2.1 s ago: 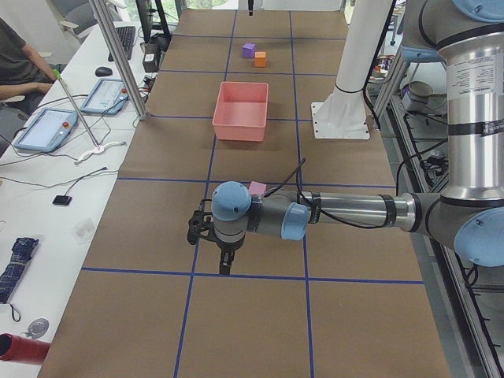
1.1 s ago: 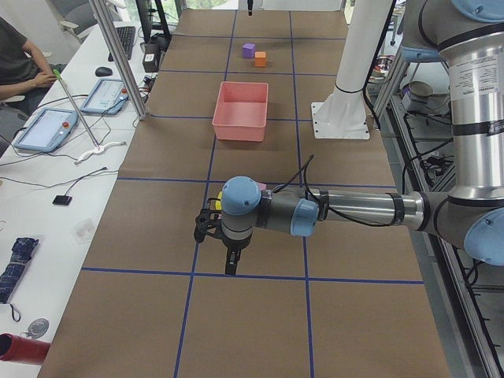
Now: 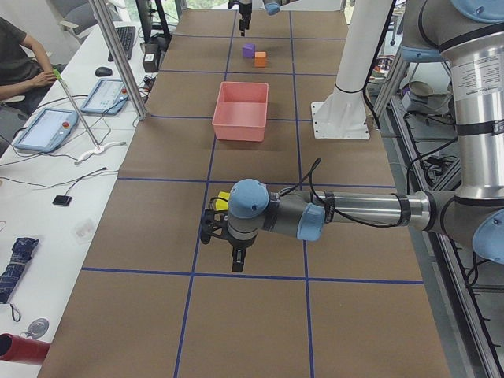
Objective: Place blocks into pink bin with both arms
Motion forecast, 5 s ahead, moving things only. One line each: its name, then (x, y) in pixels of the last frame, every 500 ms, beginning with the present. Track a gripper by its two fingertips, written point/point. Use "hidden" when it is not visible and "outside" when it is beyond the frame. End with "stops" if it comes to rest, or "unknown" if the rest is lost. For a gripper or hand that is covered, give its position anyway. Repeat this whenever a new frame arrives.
purple block: (249, 51) (249, 51) (249, 51) (247, 50) (238, 44) (230, 40) (237, 59) (244, 79) (246, 93) (245, 103) (244, 106)
robot's left gripper: (237, 266)/(240, 237) (237, 266)/(240, 238) (237, 266)/(240, 238) (236, 266)/(240, 238) (233, 261)/(236, 233) (227, 237)/(230, 212) (228, 212)/(228, 189) (232, 194)/(230, 172) (241, 186)/(239, 166) (249, 189)/(252, 171) (250, 191)/(257, 175)
robot's right gripper: (243, 36)/(247, 30) (243, 45)/(248, 38) (246, 50)/(251, 43) (247, 51)/(251, 44) (244, 51)/(247, 47) (226, 39)/(231, 36) (228, 59)/(234, 55) (241, 83)/(246, 78) (245, 93)/(251, 88) (244, 93)/(251, 86) (241, 90)/(248, 82)

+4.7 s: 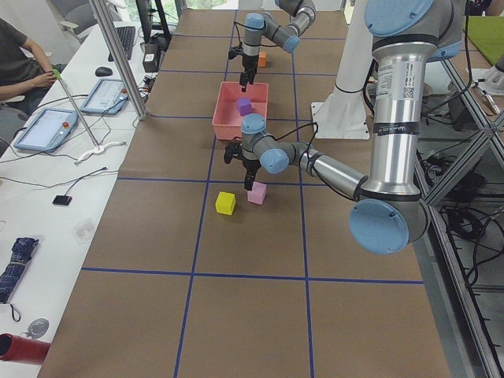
pink block: (257, 192) (257, 192) (257, 192) (257, 192) (254, 166) (250, 129) (247, 102) (245, 108) (243, 115) (240, 118) (238, 117)
robot's left gripper: (250, 190)/(255, 173) (250, 193)/(257, 177) (249, 197)/(256, 182) (251, 200)/(257, 185) (255, 184)/(259, 175) (249, 129)/(251, 120) (243, 105)/(243, 96) (239, 111)/(238, 103) (240, 115)/(239, 108) (239, 115)/(239, 103) (237, 114)/(237, 102)
robot's right gripper: (244, 92)/(250, 85) (239, 88)/(246, 81) (238, 86)/(244, 79) (234, 82)/(240, 75) (226, 66)/(231, 59) (226, 50)/(230, 42) (234, 46)/(237, 38) (241, 47)/(243, 39) (250, 54)/(251, 46) (256, 58)/(256, 49) (258, 60)/(258, 52)

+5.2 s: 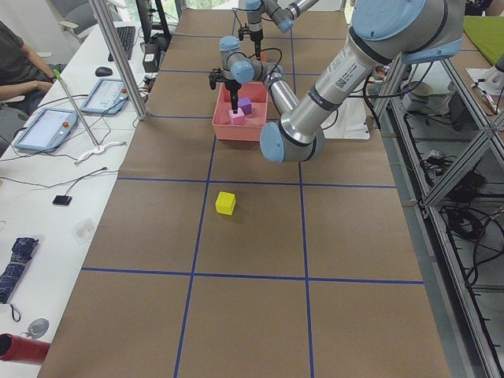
orange block: (260, 59) (260, 59) (254, 63) (247, 67) (248, 78) (253, 93) (257, 106) (257, 113) stops
yellow block: (225, 203) (225, 203) (225, 203) (225, 203) (225, 203) (225, 203) (225, 203) (225, 203) (225, 203) (226, 184) (226, 158)
robot's left gripper: (236, 114)/(236, 101) (225, 114)/(226, 100) (217, 153)/(223, 137) (210, 197)/(220, 180) (208, 200)/(218, 183) (207, 198)/(216, 180) (209, 197)/(218, 180) (215, 201)/(224, 185) (218, 207)/(227, 192) (220, 212)/(228, 197) (222, 202)/(227, 192)
robot's right gripper: (259, 61)/(259, 53) (260, 61)/(260, 56) (251, 54)/(252, 50) (240, 60)/(244, 55) (248, 86)/(252, 81) (251, 102)/(255, 97) (255, 106)/(259, 100) (251, 96)/(257, 89) (244, 79)/(251, 73) (241, 75)/(248, 69) (234, 64)/(240, 57)

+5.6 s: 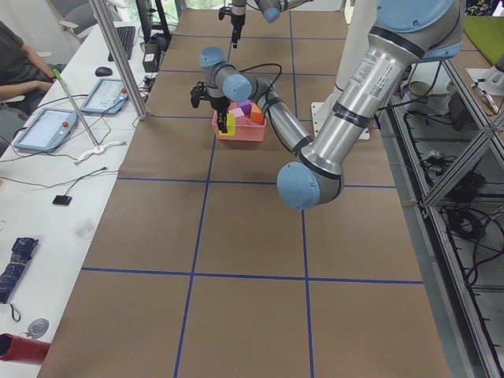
yellow block: (227, 124) (236, 121) (246, 117) (247, 119) (246, 123) stops
robot's left gripper: (225, 135)/(227, 124) (246, 113)/(245, 103) (248, 121)/(248, 113) (246, 126)/(246, 118) (245, 116)/(245, 103) (240, 114)/(242, 100) (219, 169)/(227, 152) (207, 231)/(218, 208) (213, 283)/(221, 253) (223, 287)/(227, 256) (230, 289)/(232, 258)
robot's right gripper: (235, 48)/(238, 40) (236, 43)/(239, 35) (237, 41)/(239, 33) (238, 41)/(240, 33) (237, 40)/(240, 32) (237, 32)/(239, 24) (240, 17)/(240, 11) (242, 10)/(243, 4) (245, 9)/(245, 2) (249, 9)/(249, 3) (249, 10)/(250, 4)

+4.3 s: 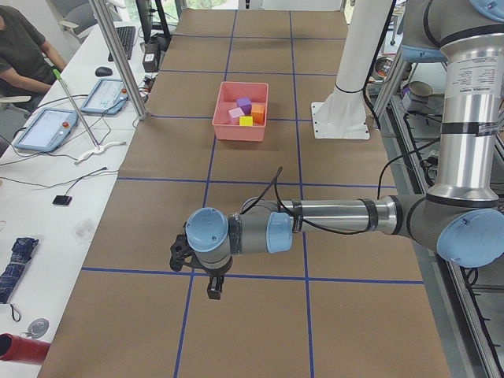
robot's left gripper: (219, 290)/(224, 259) (227, 288)/(229, 256) (232, 291)/(233, 260) (230, 297)/(232, 266) stops

